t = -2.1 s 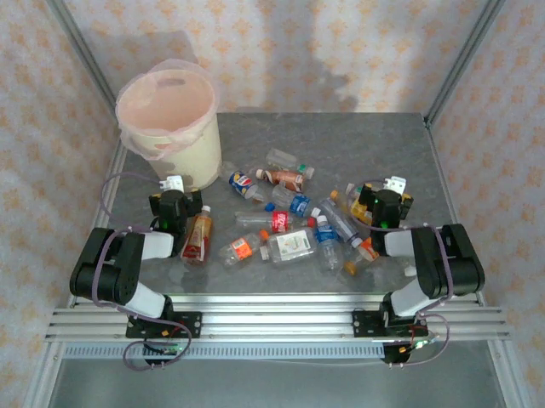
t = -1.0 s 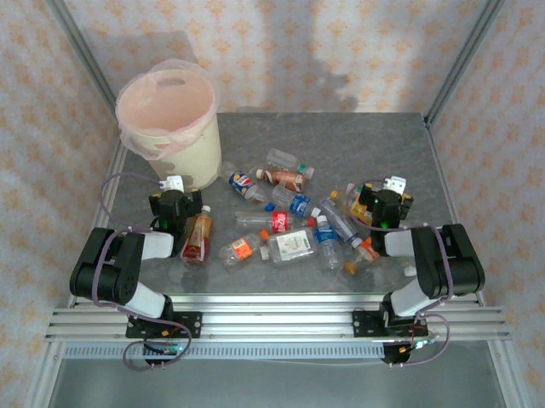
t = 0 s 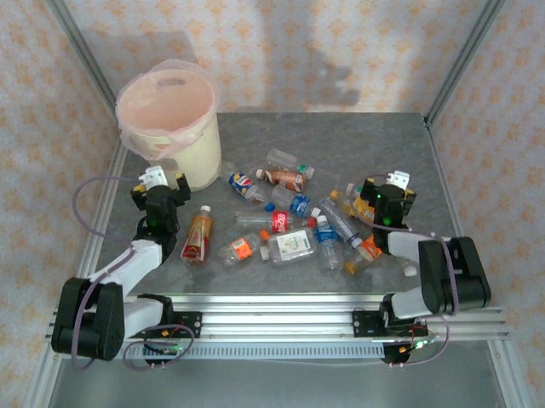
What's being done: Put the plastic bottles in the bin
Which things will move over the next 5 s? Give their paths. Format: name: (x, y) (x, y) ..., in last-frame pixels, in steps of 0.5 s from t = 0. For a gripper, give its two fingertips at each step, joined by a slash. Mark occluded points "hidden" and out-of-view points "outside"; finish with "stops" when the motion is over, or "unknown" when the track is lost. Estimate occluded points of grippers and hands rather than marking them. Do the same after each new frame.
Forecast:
cream bin with pink liner: (170, 126) (170, 126) (170, 126) (181, 125) (192, 124) (200, 123) stops
tea bottle with red and gold label: (197, 237) (197, 237) (197, 237) (197, 237) (197, 237) (197, 237) (197, 237) (197, 237) (195, 238) (188, 238) (182, 236)
Pepsi bottle with blue cap: (244, 185) (244, 185) (244, 185) (248, 185) (252, 184) stops
robot's left gripper: (143, 185)/(175, 176) (88, 205)/(110, 176) (89, 197)/(101, 167) (106, 157)/(119, 131) (130, 144)/(148, 124) (121, 162)/(141, 141) (153, 215)/(182, 199) (177, 236)/(208, 226) (176, 241)/(206, 232) (171, 242)/(198, 234) (166, 244)/(187, 234)
robot's right gripper: (374, 181)/(404, 190) (393, 165)/(424, 179) (394, 174)/(426, 188) (392, 170)/(423, 185) (381, 175)/(411, 189) (372, 181)/(403, 193) (376, 184)/(408, 196) (379, 182)/(411, 197) stops

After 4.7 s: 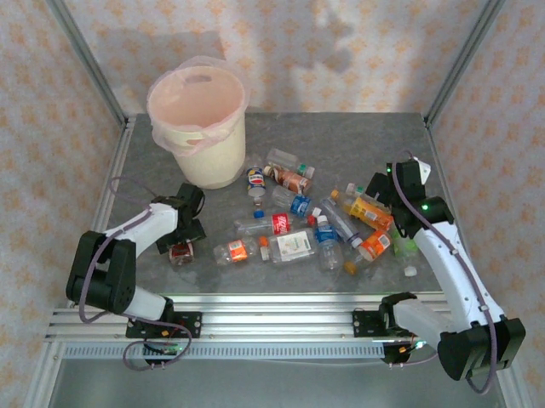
tea bottle with red and gold label: (184, 238) (181, 234) (167, 211) (145, 174) (123, 137) (160, 77) (194, 72) (204, 99) hidden hidden hidden
robot's left gripper: (167, 246)/(193, 236) (168, 242)/(185, 234) (165, 237)/(182, 227) (150, 218)/(167, 206) (116, 162)/(134, 145) (148, 65)/(166, 51) (186, 79)/(204, 71) (198, 106)/(216, 103) (197, 129)/(214, 128) (189, 129)/(208, 130) (190, 136)/(210, 139)
robot's right gripper: (380, 184)/(412, 199) (380, 184)/(412, 200) (379, 185)/(410, 200) (378, 183)/(409, 198) (378, 181)/(409, 197) (376, 182)/(407, 199) (372, 183)/(401, 200) stops

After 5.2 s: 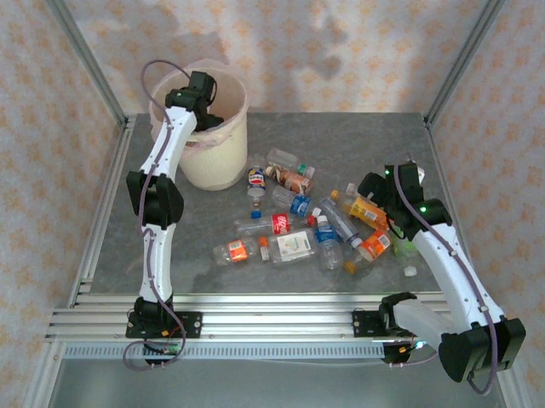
Pepsi bottle with blue cap: (256, 184) (256, 184) (256, 184) (256, 184) (256, 184) (256, 184) (256, 184) (257, 181) (257, 176) stops
robot's left gripper: (185, 128)/(212, 132) (163, 100)/(198, 100) (130, 98)/(171, 91) (157, 170)/(192, 171) (180, 217)/(211, 217) (209, 236)/(239, 247) (216, 234)/(243, 251) (222, 236)/(248, 253) (221, 240)/(247, 255) (224, 243)/(240, 253) (226, 240)/(240, 248)
robot's right gripper: (370, 185)/(399, 202) (371, 184)/(400, 202) (379, 183)/(408, 201) (382, 183)/(412, 202) (377, 185)/(407, 202) (372, 186)/(401, 203) stops

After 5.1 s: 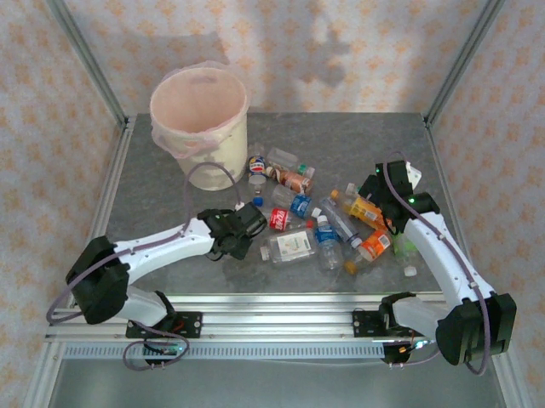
small clear bottle with orange cap and label: hidden (244, 213) (232, 162) (205, 98) (197, 77) (202, 93) (204, 112) hidden (199, 142) stops
robot's left gripper: (226, 238)/(241, 245) (226, 220)/(243, 227) (221, 172)/(240, 178) (190, 103)/(212, 105) (179, 80)/(198, 79) (193, 111)/(210, 111) (191, 128)/(206, 130) (182, 126)/(205, 131) (176, 113)/(208, 118) (151, 83)/(190, 83) (178, 110)/(214, 111)
robot's right gripper: (373, 188)/(401, 205) (373, 187)/(402, 205) (375, 189)/(404, 207) (376, 191)/(405, 209) (378, 193)/(407, 210) (377, 190)/(407, 208) (377, 190)/(406, 207) (378, 197)/(408, 214) stops

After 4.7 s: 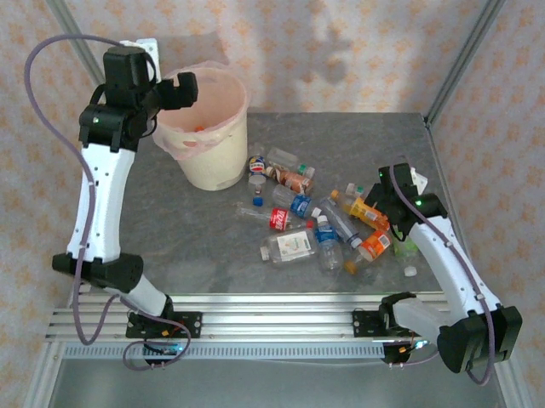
square clear bottle with white label: (290, 247) (290, 247) (290, 247) (290, 247) (290, 247) (290, 247) (290, 247) (290, 247) (290, 246) (290, 220) (284, 171)
robot's left gripper: (147, 83)/(187, 80) (204, 130)/(237, 138) (258, 211)/(281, 237) (272, 231)/(289, 259) (278, 229)/(294, 256) (279, 231)/(294, 258) (277, 231)/(292, 258) (276, 234)/(291, 261) (277, 236)/(289, 258) (275, 230)/(288, 252) (264, 168)/(286, 188)
robot's right gripper: (379, 198)/(409, 215) (380, 198)/(410, 216) (379, 202)/(410, 219) (379, 204)/(409, 220) (382, 203)/(412, 220) (387, 201)/(418, 219) (388, 200)/(419, 219) (389, 200)/(420, 219) (389, 200)/(420, 219) (389, 200)/(420, 219) (387, 203)/(416, 223)

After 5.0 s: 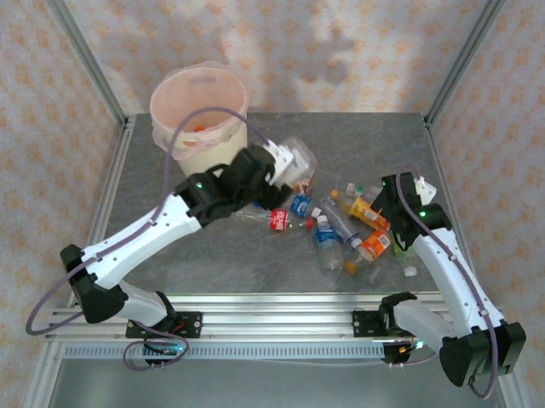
square clear bottle with white label: (284, 171) (238, 104) (204, 76) (200, 92) (200, 106) (205, 126) (207, 136) stops
robot's left gripper: (263, 166)/(286, 185) (214, 82)/(245, 92) (183, 82)/(211, 89) (173, 94)/(199, 103) (183, 116)/(206, 127) (177, 108)/(206, 120) (151, 79)/(189, 87) (211, 124)/(242, 150) (264, 184)/(274, 219) (270, 207)/(272, 239) (265, 204)/(270, 234)

